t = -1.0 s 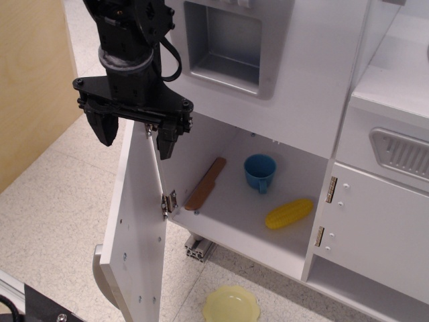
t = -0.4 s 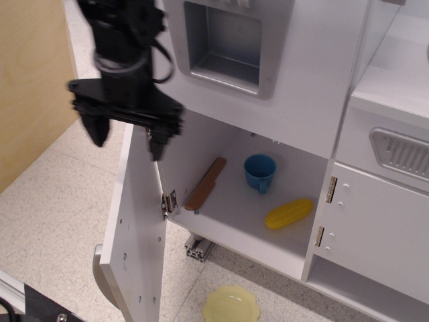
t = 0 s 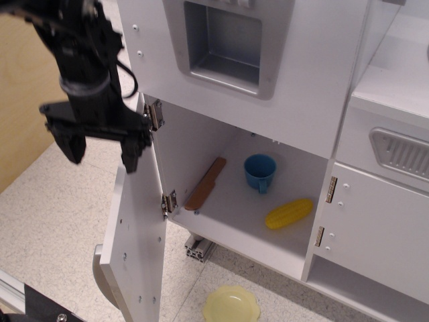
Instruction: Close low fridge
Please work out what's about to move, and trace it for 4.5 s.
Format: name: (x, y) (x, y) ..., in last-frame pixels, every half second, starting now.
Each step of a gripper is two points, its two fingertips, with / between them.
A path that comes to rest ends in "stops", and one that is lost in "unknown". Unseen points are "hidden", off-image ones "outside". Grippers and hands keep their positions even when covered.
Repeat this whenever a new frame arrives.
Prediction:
white fridge door: (135, 231) (135, 231) (169, 231) (180, 225) (191, 219) (198, 217) (208, 213) (225, 198) (231, 189) (230, 191)
black robot gripper: (76, 163)/(130, 172) (101, 187)/(155, 192) (142, 198)/(196, 203) (125, 193)/(179, 201) (107, 188)/(163, 198) (109, 206)/(161, 214) (145, 215)/(194, 219) (181, 206)/(227, 209) (195, 205)/(240, 206) (190, 199)/(237, 203)

